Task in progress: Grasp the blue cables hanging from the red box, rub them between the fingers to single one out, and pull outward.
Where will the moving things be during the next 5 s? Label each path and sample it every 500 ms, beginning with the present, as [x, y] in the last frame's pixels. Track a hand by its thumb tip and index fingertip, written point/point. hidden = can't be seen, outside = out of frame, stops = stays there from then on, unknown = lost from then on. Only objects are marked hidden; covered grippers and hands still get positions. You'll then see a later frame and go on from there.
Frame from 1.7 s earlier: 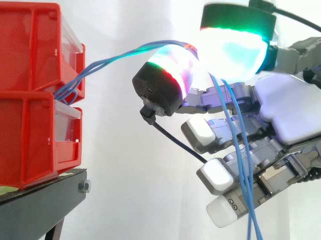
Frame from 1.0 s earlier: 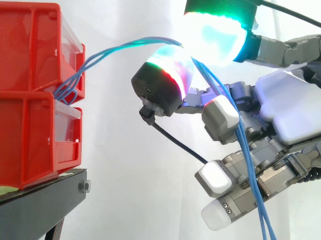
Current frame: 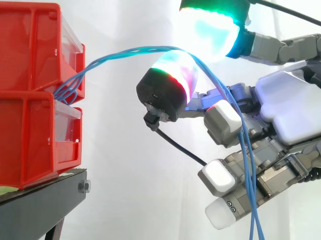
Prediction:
blue cables: [202, 66] [202, 66] [203, 66] [202, 67] [200, 68] [199, 70] [200, 72] [201, 69] [203, 70] [207, 84] [198, 87]
five-fingered robot hand: [188, 44]/[184, 56] [195, 56]/[183, 55] [202, 69]/[182, 53] [192, 56]/[179, 53] [183, 46]/[177, 54] [180, 51]/[179, 57] [184, 50]/[178, 59] [186, 45]/[177, 56] [187, 50]/[182, 62] [209, 76]/[208, 84] [223, 76]/[225, 86]

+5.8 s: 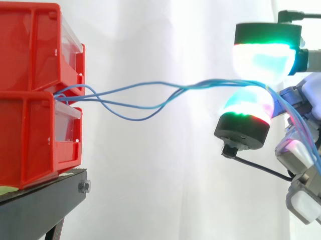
blue cables: [184, 90] [183, 92] [203, 79] [205, 80] [205, 88] [204, 97] [203, 101] [203, 101] [203, 99] [202, 90] [201, 87]
five-fingered robot hand: [246, 76]/[252, 89] [256, 83]/[256, 92] [287, 94]/[252, 87] [266, 73]/[247, 90] [275, 91]/[251, 96] [259, 84]/[249, 107] [245, 81]/[246, 111] [250, 94]/[246, 110] [253, 100]/[249, 106] [255, 89]/[251, 94] [259, 77]/[254, 86]

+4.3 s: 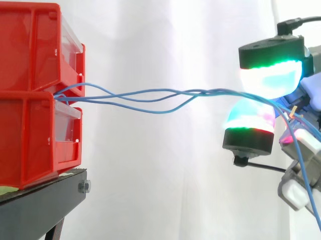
blue cables: [202, 93] [203, 86] [198, 88] [199, 88] [199, 88] [199, 87] [199, 87] [203, 80] [207, 73] [211, 65] [197, 80]
five-fingered robot hand: [255, 94]/[251, 99] [256, 81]/[251, 86] [265, 71]/[258, 85] [264, 71]/[260, 84] [264, 70]/[261, 83] [260, 74]/[261, 83] [259, 69]/[261, 81] [252, 55]/[251, 66] [243, 38]/[239, 46] [234, 21]/[227, 27] [221, 19]/[215, 25]

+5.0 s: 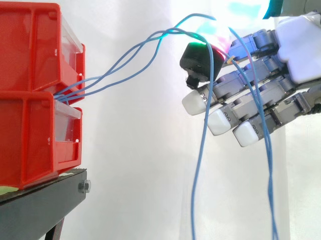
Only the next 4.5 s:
blue cables: [197, 80] [211, 83] [211, 124] [203, 130] [196, 136] stops
five-fingered robot hand: [221, 19]/[215, 25] [236, 51]/[229, 55] [250, 125]/[241, 127] [259, 115]/[253, 116] [269, 104]/[265, 105] [260, 74]/[255, 77] stops

